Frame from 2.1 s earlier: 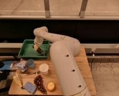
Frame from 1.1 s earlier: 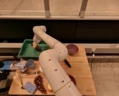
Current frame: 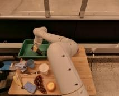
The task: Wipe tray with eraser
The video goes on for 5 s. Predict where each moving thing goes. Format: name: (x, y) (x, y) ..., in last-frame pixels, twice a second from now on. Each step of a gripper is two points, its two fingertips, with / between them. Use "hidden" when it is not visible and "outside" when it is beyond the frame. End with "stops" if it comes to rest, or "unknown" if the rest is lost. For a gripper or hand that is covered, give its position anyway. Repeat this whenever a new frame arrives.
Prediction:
black eraser: (37, 50) (39, 48) (40, 47) (37, 48) (33, 48) (33, 49) (38, 49) (37, 47) (36, 46) (33, 47) (34, 47)
robot's right gripper: (36, 49)/(37, 49) (39, 47)/(40, 46) (39, 46)/(40, 45) (37, 46)/(37, 45) (30, 46)/(30, 46) (33, 47)/(33, 47) (38, 47)/(38, 46) (38, 45)/(38, 44) (35, 45)/(35, 44) (31, 46)/(31, 45) (34, 46)/(34, 45)

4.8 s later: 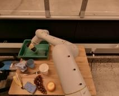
black eraser: (31, 47) (37, 46) (38, 45) (34, 45) (37, 47) (38, 47) (38, 45) (34, 47) (36, 48) (40, 46) (36, 46)
robot's right gripper: (31, 46)/(32, 45) (37, 45)/(38, 45) (37, 44)/(38, 43) (33, 45)/(33, 44) (34, 47)/(34, 47) (39, 46)/(40, 45) (39, 43)/(39, 43) (33, 46)/(33, 45) (35, 48)/(36, 47) (41, 44)/(42, 44) (36, 43)/(36, 43)

